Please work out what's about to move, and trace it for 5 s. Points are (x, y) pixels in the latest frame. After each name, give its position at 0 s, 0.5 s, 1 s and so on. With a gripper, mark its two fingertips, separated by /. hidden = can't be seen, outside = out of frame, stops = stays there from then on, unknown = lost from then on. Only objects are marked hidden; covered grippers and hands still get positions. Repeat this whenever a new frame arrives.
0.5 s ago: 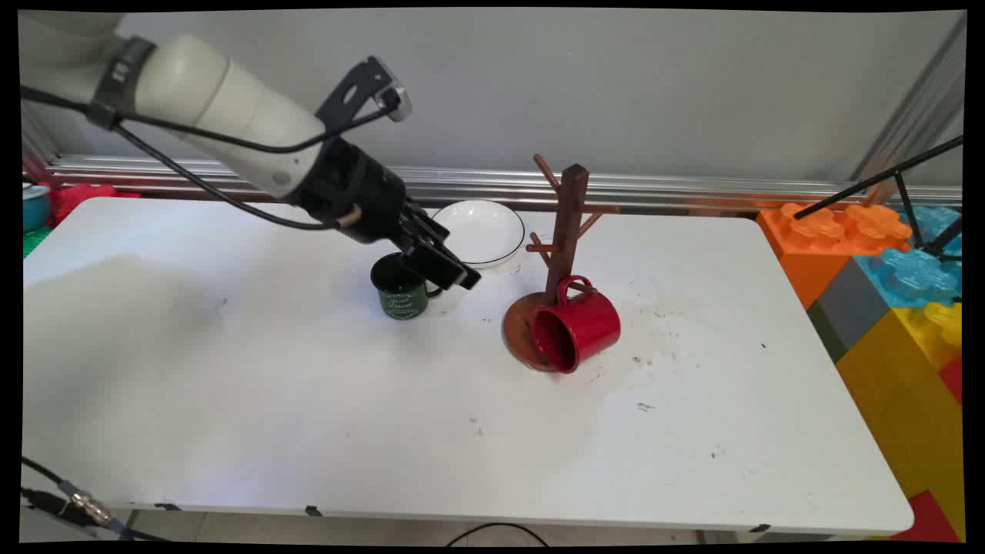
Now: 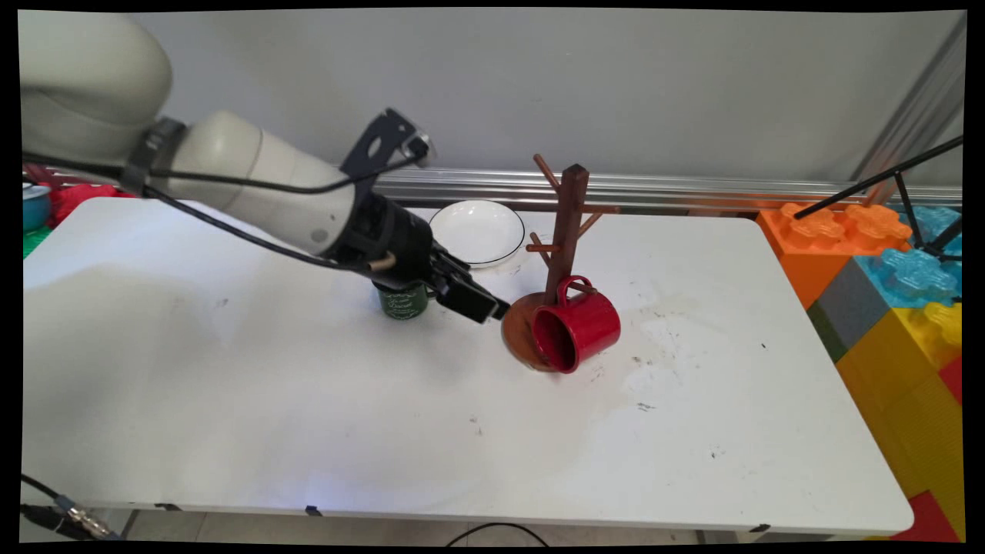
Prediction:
red mug: (577, 328) (577, 328) (577, 328) (577, 328) (577, 328) (577, 328) (577, 328) (583, 320) (583, 317) (593, 326) (605, 338)
black robot gripper: (503, 312)/(468, 268) (531, 334)/(498, 287) (559, 356)/(528, 306) (580, 371)/(551, 320) (590, 372)/(560, 323) (599, 373)/(569, 326) (608, 371)/(579, 325) (605, 349)/(591, 330) (603, 346)/(597, 337) (613, 353)/(607, 344) (624, 366)/(619, 356)

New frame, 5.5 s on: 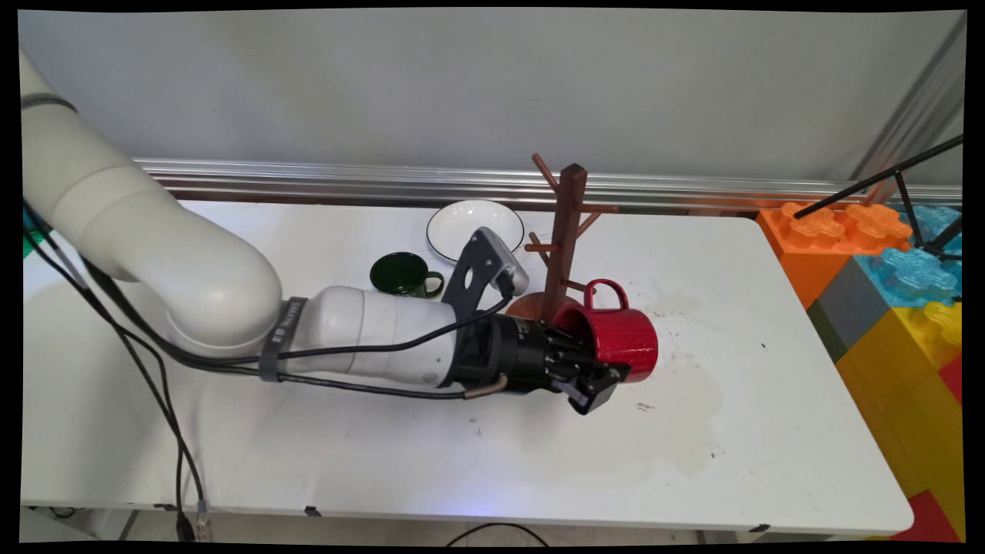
red mug: (610, 342) (591, 329) (557, 300) (512, 290) (463, 295) (432, 298) (410, 308) (397, 325) (397, 341) (399, 352) (399, 357)
black robot gripper: (626, 372)/(622, 363) (604, 365)/(601, 356) (568, 339)/(566, 329) (515, 330)/(517, 320) (463, 336)/(466, 326) (428, 336)/(431, 328) (399, 341)/(404, 335) (382, 355)/(388, 349) (379, 367)/(385, 363) (379, 376)/(386, 371) (379, 380)/(385, 376)

